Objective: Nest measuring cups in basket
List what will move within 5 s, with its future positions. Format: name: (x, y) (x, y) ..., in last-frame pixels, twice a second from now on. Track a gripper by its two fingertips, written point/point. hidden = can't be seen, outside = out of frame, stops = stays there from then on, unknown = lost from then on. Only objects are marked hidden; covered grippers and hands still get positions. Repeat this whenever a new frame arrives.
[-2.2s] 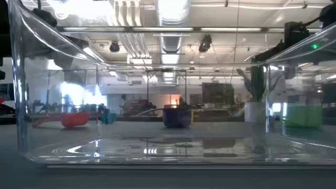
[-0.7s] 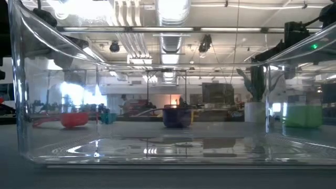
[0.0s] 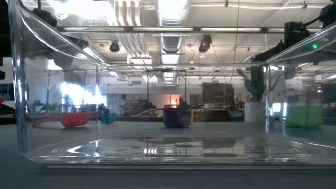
robot's right gripper: (255, 66)/(255, 66) (255, 66)/(255, 66) (255, 65)/(255, 66) (255, 66)/(255, 66) (255, 66)/(255, 66) (255, 65)/(255, 66) (255, 63)/(255, 63) (251, 21)/(251, 21) (262, 52)/(262, 52) (281, 61)/(281, 61) (302, 93)/(298, 94)

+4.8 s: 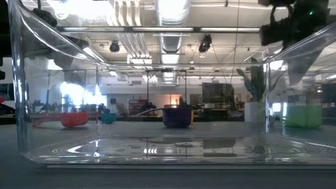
green measuring cup: (301, 115) (301, 115) (305, 114) (310, 86) (320, 55) hidden hidden hidden hidden hidden hidden
robot's right gripper: (297, 83)/(295, 85) (312, 106)/(308, 105) (319, 116)/(317, 115) (307, 81)/(307, 81) outside outside outside outside outside outside outside

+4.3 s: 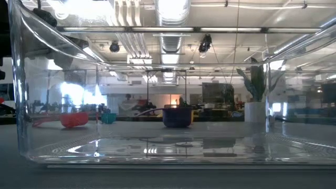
green measuring cup: hidden hidden hidden (238, 92) (236, 103) (234, 113) stops
orange measuring cup: hidden hidden hidden (240, 94) (237, 104) (235, 115) stops
purple measuring cup: (175, 117) (175, 117) (175, 117) (175, 117) (175, 117) (175, 117) (175, 113) (166, 111) (157, 112) stops
robot's right gripper: outside outside (296, 73)/(296, 73) (244, 101)/(244, 101) (242, 120)/(240, 120) (200, 74)/(200, 77) (177, 108)/(178, 109) (177, 114)/(177, 114) (173, 101)/(175, 103) (169, 92)/(170, 95) (162, 92)/(163, 93)

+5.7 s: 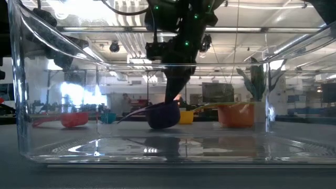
purple measuring cup: (161, 114) (163, 118) (164, 118) (165, 118) (172, 83) (223, 77) (233, 93) (234, 99) (234, 101) (235, 103) (236, 110)
robot's right gripper: (167, 106)/(168, 106) (164, 93)/(164, 93) (164, 108)/(163, 109) (162, 120)/(162, 120) (176, 81)/(177, 81) (229, 77)/(229, 77) (239, 92)/(240, 92) (236, 90)/(242, 94) (220, 70)/(222, 72) (237, 98)/(238, 98) (238, 99)/(239, 99)

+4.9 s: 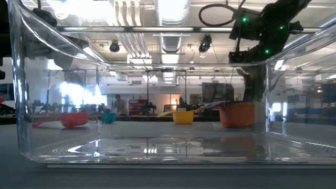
yellow measuring cup: (182, 117) (182, 117) (182, 117) (183, 117) (200, 91) (221, 65) (237, 62) (236, 75) (235, 88) (234, 100) (235, 106)
robot's right gripper: (243, 104)/(244, 104) (216, 83)/(215, 85) (185, 95)/(185, 94) (188, 120)/(187, 117) (195, 99)/(195, 99) (224, 63)/(224, 63) (239, 64)/(239, 64) (240, 71)/(240, 71) (245, 95)/(245, 95) (241, 91)/(235, 91) (239, 60)/(232, 63)

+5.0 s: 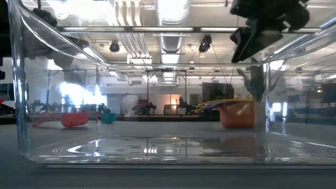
teal measuring cup: (108, 118) (108, 118) (108, 118) (108, 118) (108, 118) (108, 118) (108, 118) (108, 118) (106, 116) (136, 97) (190, 69)
robot's left gripper: (88, 46)/(88, 46) (88, 46)/(88, 46) (88, 46)/(88, 46) (88, 39)/(88, 39) (86, 10)/(86, 10) (102, 43)/(103, 43) (98, 75)/(101, 77) (104, 104)/(105, 106) (103, 120)/(104, 123) (136, 80)/(136, 80) (194, 50)/(194, 50)
robot's right gripper: (239, 60)/(232, 63) (229, 73)/(228, 74) (230, 77)/(230, 77) (236, 87)/(236, 88) (235, 85)/(235, 85) (235, 85)/(235, 85) (234, 83)/(234, 83) (231, 75)/(231, 76) (231, 76)/(231, 77) (231, 74)/(232, 75) (243, 40)/(243, 42)

